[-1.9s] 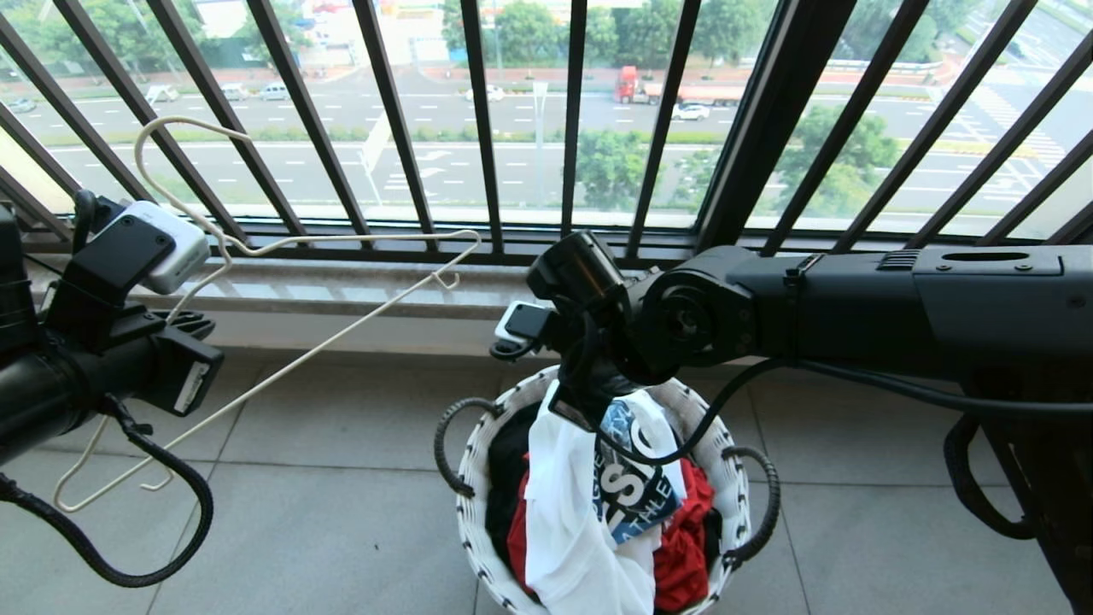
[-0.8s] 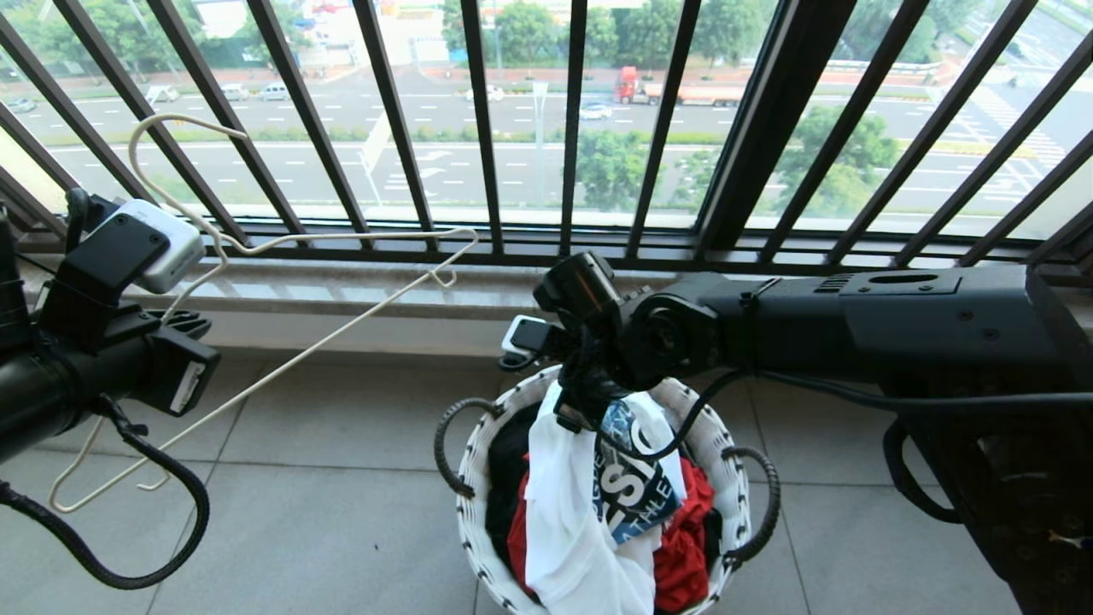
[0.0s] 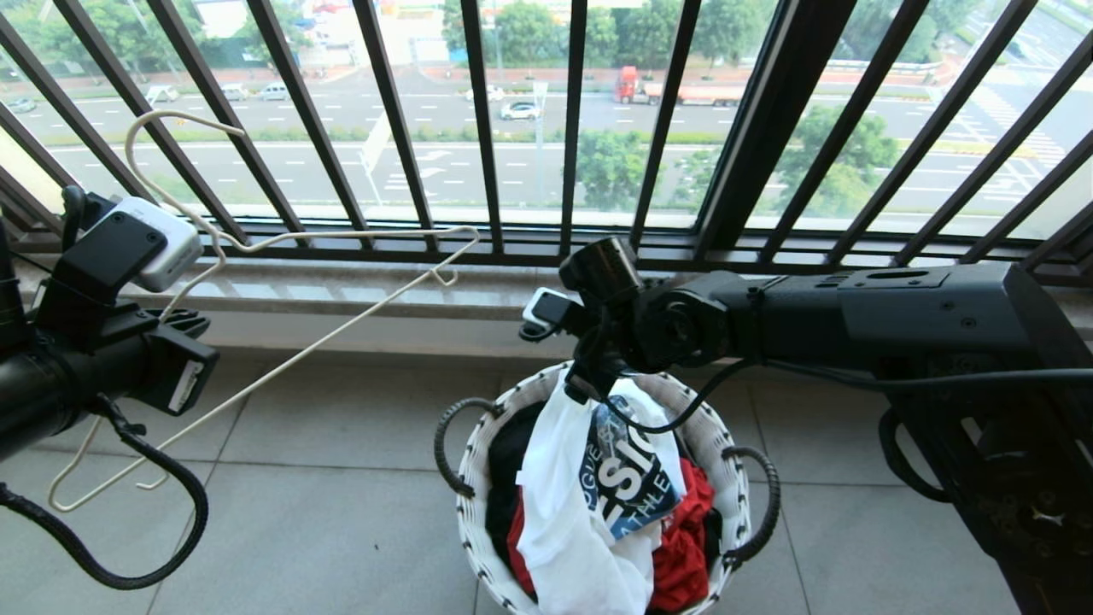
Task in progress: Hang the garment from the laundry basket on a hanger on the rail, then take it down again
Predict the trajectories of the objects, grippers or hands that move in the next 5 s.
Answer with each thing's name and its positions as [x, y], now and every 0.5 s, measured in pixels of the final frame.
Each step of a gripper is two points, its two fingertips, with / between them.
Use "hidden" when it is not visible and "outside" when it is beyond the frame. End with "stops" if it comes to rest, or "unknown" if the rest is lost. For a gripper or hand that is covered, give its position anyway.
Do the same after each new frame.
cream wire hanger: [253, 311] [253, 311] [252, 309] [251, 307] [250, 307] [257, 304] [274, 298] [293, 291] [310, 291] stops
white T-shirt with blue logo: [591, 497] [591, 496] [592, 493] [593, 489] [593, 481] [597, 472] [606, 450] [616, 430] [625, 419] stops
robot's left gripper: [202, 315]/[210, 318] [202, 314]/[210, 318] [200, 313]/[208, 317] [200, 313]/[207, 317] [200, 314]/[208, 318] [209, 312]/[217, 316] [223, 308]/[230, 312] [245, 304]/[253, 308] [269, 305]/[276, 308] stops
robot's right gripper: [569, 391]/[605, 328] [569, 386]/[607, 323] [575, 396]/[610, 333] [587, 380]/[606, 346] [601, 358]/[602, 356] [596, 339]/[597, 337] [615, 294]/[617, 293] [651, 274]/[653, 273] [671, 260]/[673, 259] [668, 266]/[670, 265] [667, 270]/[669, 269]

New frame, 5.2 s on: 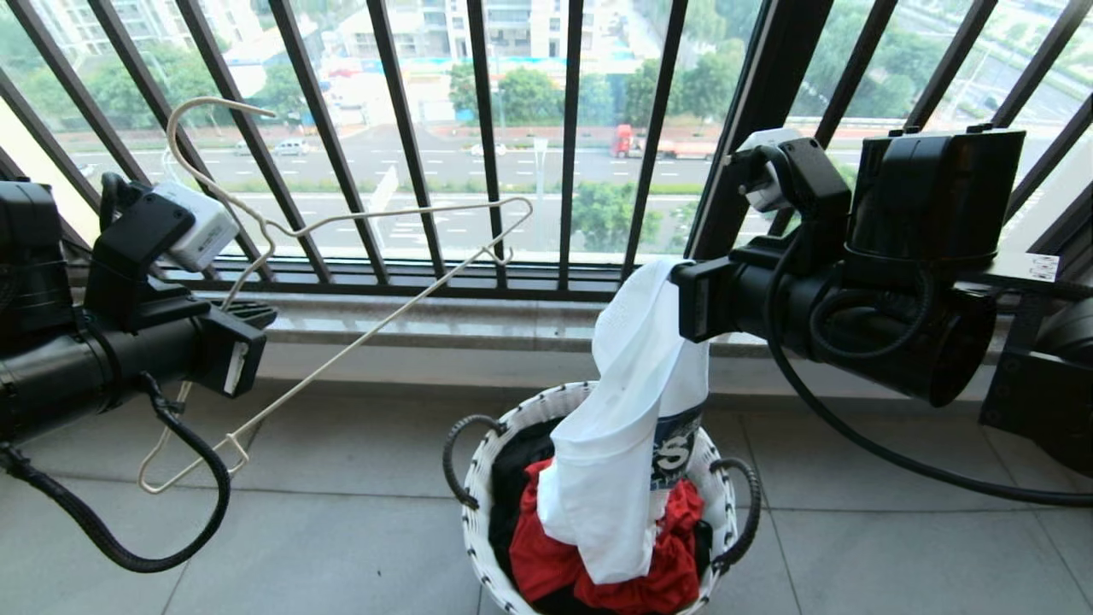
cream wire hanger: [314, 294] [314, 294] [317, 297] [318, 299] [325, 309] [335, 333] [346, 357] [364, 372] [375, 350] [392, 345] [408, 334]
white T-shirt with blue logo: [622, 422] [619, 425] [620, 428] [621, 435] [619, 439] [615, 436] [611, 433] [607, 431] [603, 432] [600, 426] [593, 413]
robot's left gripper: [272, 306]/[278, 309] [270, 306]/[277, 309] [272, 309]/[279, 312] [273, 311]/[280, 315] [279, 317]/[286, 320] [274, 355]/[280, 359] [268, 364]/[274, 369] [316, 381]/[321, 386] [326, 351]/[332, 355] [346, 358]/[351, 362] [360, 339]/[367, 342]
robot's right gripper: [665, 273]/[667, 272] [661, 280]/[663, 279] [660, 281]/[662, 281] [660, 282]/[662, 282] [656, 275]/[658, 275] [637, 261]/[639, 260] [632, 253]/[634, 253] [616, 248]/[618, 249] [609, 252]/[611, 253] [605, 247]/[607, 248] [610, 228]/[612, 228]

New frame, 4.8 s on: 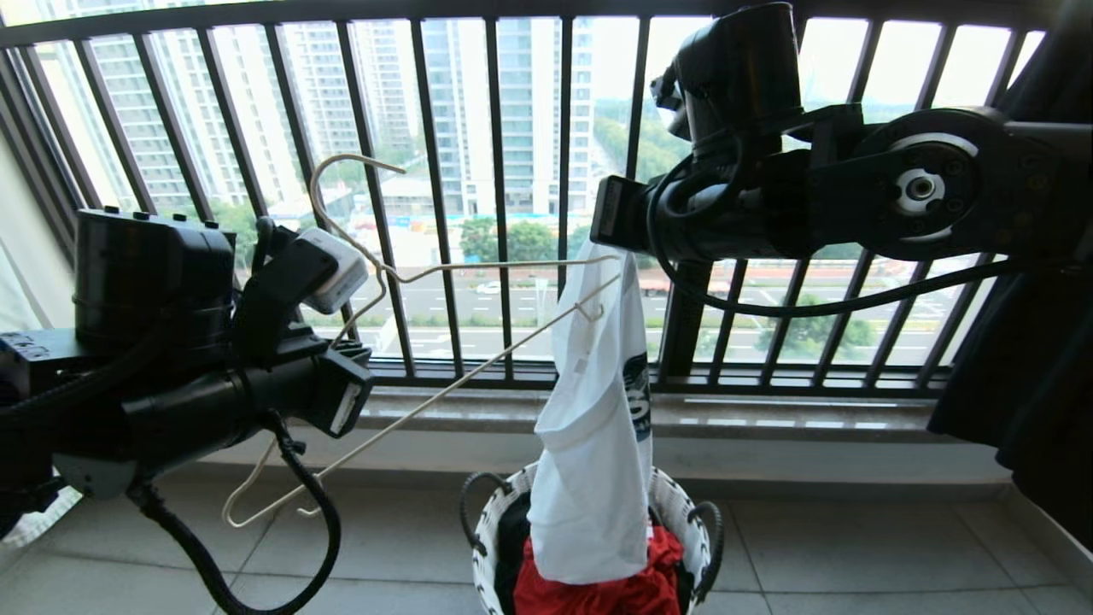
cream wire hanger: [408, 335] [407, 333] [412, 328] [419, 322] [433, 315] [446, 308] [458, 304] [469, 311] [484, 286] [494, 269] [499, 261]
white T-shirt with blue logo: [594, 415] [591, 409] [593, 406] [594, 403] [593, 396] [592, 389] [593, 378] [594, 378] [591, 362] [588, 351] [584, 346]
robot's left gripper: [362, 343]/[368, 347] [350, 336]/[356, 340] [336, 329]/[343, 332] [366, 329]/[372, 332] [373, 324]/[380, 327] [388, 319]/[395, 321] [396, 316]/[402, 318] [402, 321]/[409, 323] [428, 299]/[434, 300] [450, 287]/[456, 288] [457, 278]/[464, 279]
robot's right gripper: [608, 234]/[610, 235] [615, 220]/[617, 220] [627, 218]/[629, 219] [622, 215]/[624, 216] [622, 211]/[623, 212] [615, 212]/[617, 212] [578, 224]/[580, 224] [552, 237]/[554, 237] [537, 216]/[539, 216] [516, 216]/[518, 216] [487, 230]/[489, 230]

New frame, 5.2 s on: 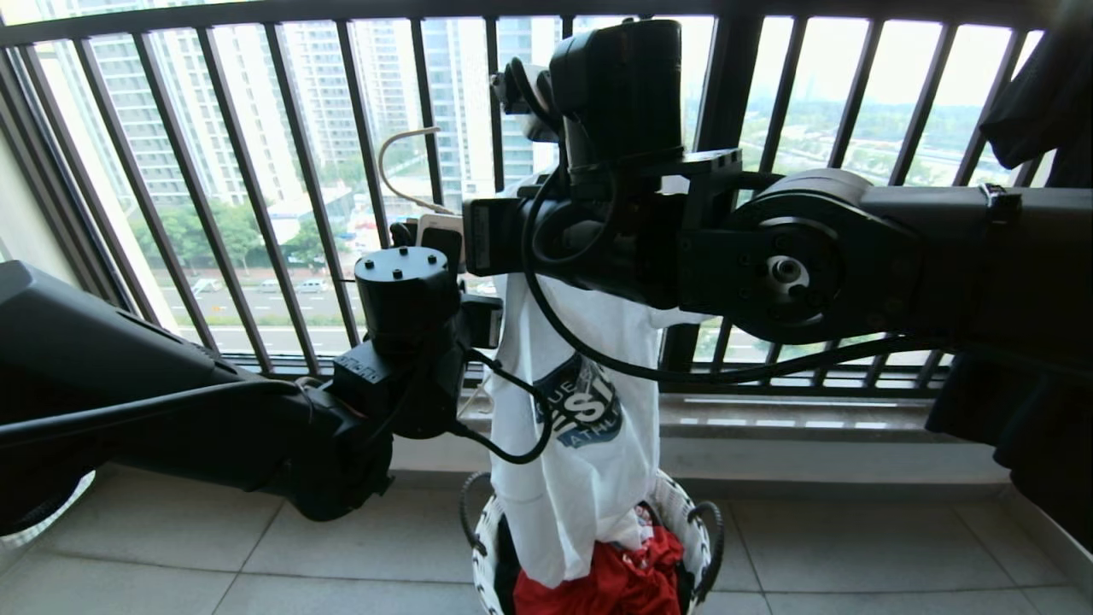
cream wire hanger: [500, 258] [500, 252] [498, 244] [495, 239] [492, 235] [486, 232] [481, 229] [453, 205] [457, 211] [445, 204] [451, 219]
white T-shirt with blue logo: [582, 343] [582, 339] [580, 331] [577, 323] [574, 315] [568, 309] [563, 303] [546, 269] [533, 280] [525, 280] [528, 294]
robot's left gripper: [457, 277]/[463, 278] [456, 272]/[462, 273] [455, 263]/[462, 263] [454, 258]/[461, 258] [455, 251]/[462, 251] [450, 245]/[457, 245] [440, 238]/[446, 238] [424, 224]/[431, 224] [416, 222]/[422, 222] [409, 215]/[415, 215] [419, 235]/[425, 235]
robot's right gripper: [484, 232]/[486, 231] [482, 234]/[484, 234] [480, 240]/[482, 240] [480, 248]/[483, 248] [483, 255]/[485, 255] [490, 257]/[492, 257] [473, 266]/[523, 257] [493, 294]/[562, 278] [515, 287]/[598, 270] [553, 287]/[640, 270] [648, 277]/[661, 275]

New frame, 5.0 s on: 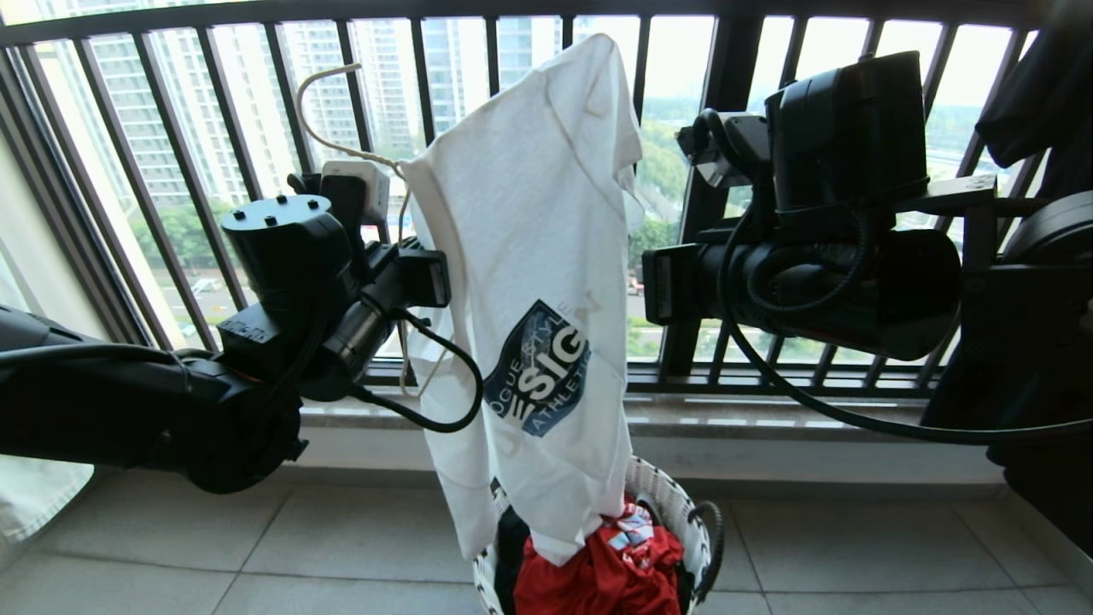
cream wire hanger: [451, 219] [456, 241] [462, 265] [469, 291] [473, 308] [479, 327] [481, 345] [485, 365] [488, 383] [493, 394] [495, 391]
white T-shirt with blue logo: [528, 294] [521, 323] [522, 351] [524, 382] [534, 395] [542, 407] [546, 418] [551, 429] [557, 438] [564, 444] [569, 443]
robot's left gripper: [419, 235]/[425, 235] [428, 255]/[434, 256] [442, 274]/[448, 275] [455, 301]/[461, 303] [457, 312]/[462, 314] [467, 333]/[472, 335] [466, 351]/[471, 353] [472, 374]/[476, 377] [475, 398]/[479, 402] [482, 415]/[486, 420] [486, 410]/[490, 415]
robot's right gripper: [648, 277]/[661, 275] [691, 256]/[693, 255] [709, 231]/[711, 231] [693, 216]/[694, 215] [655, 232]/[656, 230] [635, 249]/[641, 242] [627, 269]/[658, 210] [593, 301]/[621, 222] [610, 353]/[628, 264] [619, 361]/[632, 266] [601, 385]/[610, 289]

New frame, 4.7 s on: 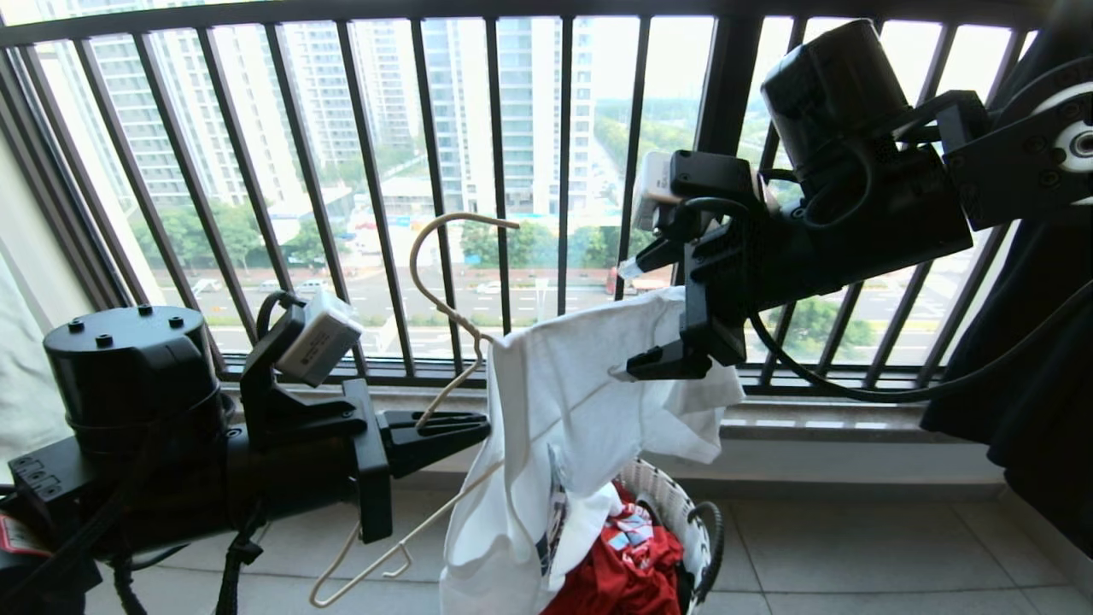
cream wire hanger: [495, 396] [494, 386] [495, 384] [486, 374] [482, 362] [493, 344] [517, 310] [551, 260] [576, 218] [580, 202] [584, 192]
white T-shirt with blue logo: [569, 446] [570, 440] [570, 441] [581, 438] [589, 436] [593, 435] [603, 418] [621, 382] [634, 351] [639, 340] [644, 334]
robot's left gripper: [484, 415]/[488, 419] [485, 408]/[489, 413] [485, 405]/[489, 410] [482, 389]/[485, 394] [467, 375]/[471, 380] [440, 341]/[471, 376] [335, 243]/[384, 276] [314, 224]/[340, 229] [350, 257]/[352, 256] [443, 316]/[461, 311] [457, 344]/[512, 330]
robot's right gripper: [614, 374]/[625, 277] [591, 382]/[600, 287] [580, 377]/[586, 308] [568, 343]/[569, 332] [566, 339]/[567, 328] [576, 338]/[577, 331] [605, 319]/[606, 312] [634, 267]/[636, 261] [637, 237]/[640, 232] [641, 227]/[644, 222] [644, 218]/[648, 213]

